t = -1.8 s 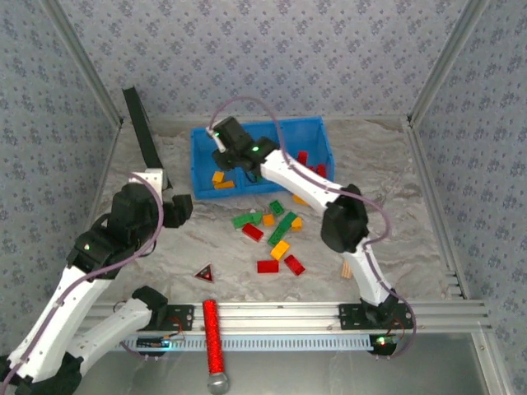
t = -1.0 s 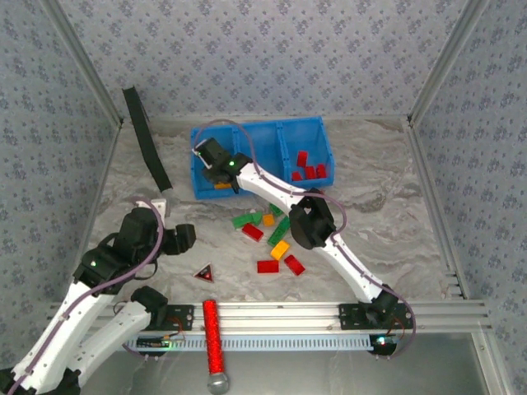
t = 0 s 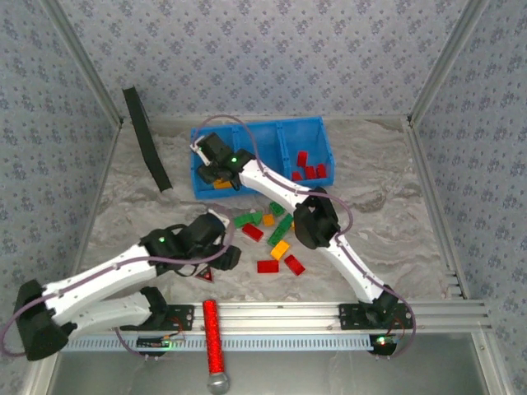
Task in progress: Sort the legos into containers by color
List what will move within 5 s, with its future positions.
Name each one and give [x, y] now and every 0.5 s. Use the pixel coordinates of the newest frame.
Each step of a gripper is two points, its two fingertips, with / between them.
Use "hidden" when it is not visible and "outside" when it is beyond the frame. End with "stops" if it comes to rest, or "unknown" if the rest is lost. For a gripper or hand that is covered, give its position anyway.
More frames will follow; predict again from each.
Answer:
robot's left gripper: [213, 245]/[235, 254] [250, 245]/[266, 263] [262, 256]/[274, 276] [260, 258]/[271, 276] [262, 260]/[267, 266] [295, 193]/[301, 198] [313, 160]/[319, 164] [305, 164]/[311, 167] [306, 169]/[314, 174] [306, 169]/[317, 175] [309, 163]/[323, 171]
robot's right gripper: [205, 171]/[218, 161] [216, 157]/[232, 144] [261, 171]/[279, 160] [293, 205]/[313, 198] [319, 218]/[340, 217] [315, 245]/[334, 245] [305, 250]/[324, 249] [301, 254]/[321, 253] [299, 253]/[318, 251] [297, 259]/[316, 255] [287, 261]/[306, 256]

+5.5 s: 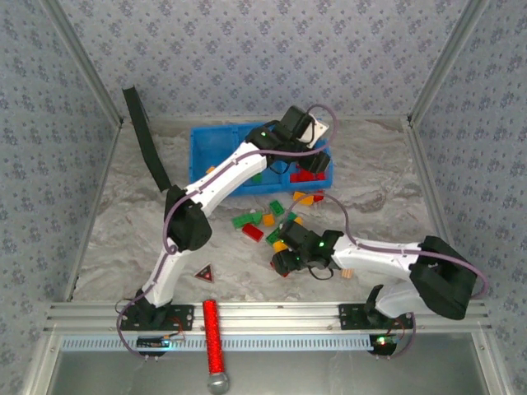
red rectangular brick: [281, 267] hidden hidden hidden hidden hidden hidden hidden hidden [301, 171] [301, 171]
robot's left gripper: [310, 155]/[324, 163] [297, 156]/[312, 165] [262, 169]/[280, 180] [244, 195]/[263, 205] [265, 223]/[280, 238] [279, 242]/[291, 260] [280, 235]/[292, 253] [280, 233]/[292, 251] [285, 231]/[296, 248] [285, 231]/[294, 244] [285, 214]/[297, 226]
robot's right gripper: [279, 263]/[297, 256] [274, 264]/[292, 255] [273, 269]/[287, 259] [285, 260]/[292, 255] [317, 198]/[326, 196] [311, 162]/[320, 161] [300, 162]/[311, 160] [297, 162]/[311, 159] [301, 161]/[315, 157] [309, 163]/[324, 160] [312, 172]/[328, 170]

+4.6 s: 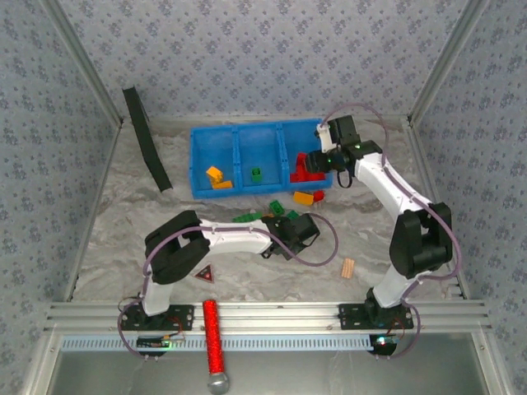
robot's left gripper: [285, 232]/[295, 245] [275, 203]/[288, 214] [209, 167]/[226, 169] [207, 175]/[227, 177] [187, 209]/[209, 211] [186, 214]/[209, 216] [187, 214]/[209, 216] [186, 213]/[209, 215] [186, 215]/[208, 216] [187, 220]/[209, 220] [198, 238]/[220, 239]
robot's right gripper: [311, 164]/[326, 161] [311, 178]/[327, 177] [286, 211]/[304, 214] [273, 222]/[293, 225] [270, 231]/[291, 234] [270, 234]/[291, 238] [270, 230]/[279, 231] [285, 236]/[299, 233] [274, 230]/[294, 227] [274, 231]/[290, 230] [280, 235]/[288, 234]

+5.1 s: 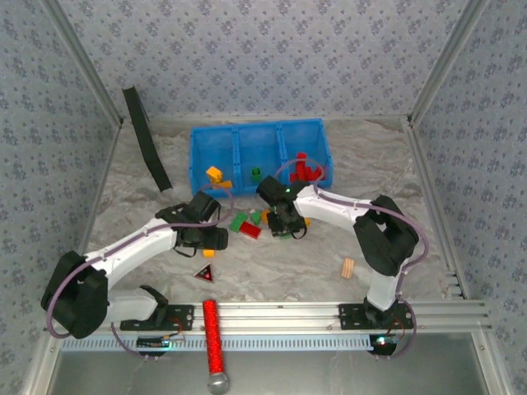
orange rectangular brick: [208, 247] [208, 247] [208, 247] [209, 247] [210, 248] hidden hidden hidden hidden hidden [231, 172]
green rectangular brick: [284, 232] hidden hidden hidden [264, 174] stops
small green brick: [256, 174] [256, 174] [256, 174] hidden hidden hidden hidden [258, 163] stops
robot's left gripper: [200, 240]/[222, 242] [205, 245]/[226, 245] [205, 247]/[225, 247] [205, 247]/[224, 247] [208, 246]/[217, 247] [213, 201]/[222, 201] [212, 167]/[221, 168] [215, 167]/[224, 167] [214, 168]/[227, 169] [210, 165]/[227, 166] [207, 153]/[226, 154]
robot's right gripper: [280, 232]/[288, 230] [271, 180]/[279, 178] [264, 167]/[272, 165] [262, 174]/[271, 171] [257, 169]/[271, 165] [261, 165]/[281, 158] [288, 208]/[312, 201] [297, 219]/[321, 214] [296, 222]/[315, 218] [297, 223]/[312, 220] [301, 224]/[309, 222]

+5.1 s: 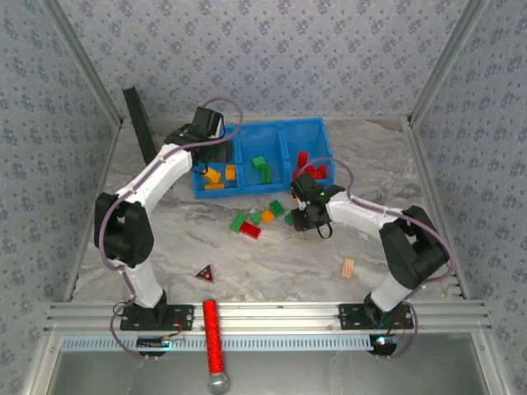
robot's left gripper: [206, 151]/[225, 152] [188, 153]/[210, 154] [170, 191]/[193, 190] [174, 218]/[196, 215] [173, 223]/[195, 219] [178, 226]/[200, 223] [212, 222]/[232, 223] [224, 215]/[243, 218] [229, 212]/[248, 216] [231, 213]/[248, 217] [230, 219]/[242, 221]
robot's right gripper: [300, 224]/[308, 221] [262, 178]/[270, 174] [221, 163]/[227, 158] [219, 172]/[224, 166] [216, 173]/[224, 166] [214, 175]/[223, 166] [217, 156]/[228, 146] [272, 181]/[286, 172] [305, 216]/[321, 209] stops

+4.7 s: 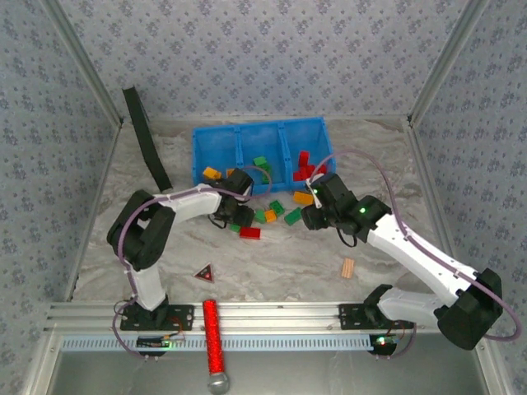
green rectangular brick: [237, 223] [239, 215] [240, 209] hidden hidden [278, 171] [278, 171] [278, 171] hidden hidden [278, 171]
robot's left gripper: [229, 218]/[246, 222] [231, 218]/[239, 220] [245, 186]/[254, 187] [264, 160]/[272, 162] [265, 159]/[277, 162] [262, 157]/[277, 161] [239, 131]/[258, 134] [198, 154]/[219, 156] [179, 172]/[201, 173] [169, 185]/[192, 186] [176, 192]/[199, 193]
robot's right gripper: [308, 214]/[324, 207] [303, 215]/[319, 208] [287, 234]/[303, 219] [279, 255]/[288, 231] [274, 256]/[281, 231] [266, 248]/[270, 224] [249, 246]/[250, 223] [246, 245]/[246, 228] [246, 232]/[247, 225] [278, 170]/[283, 163] [303, 149]/[309, 145]

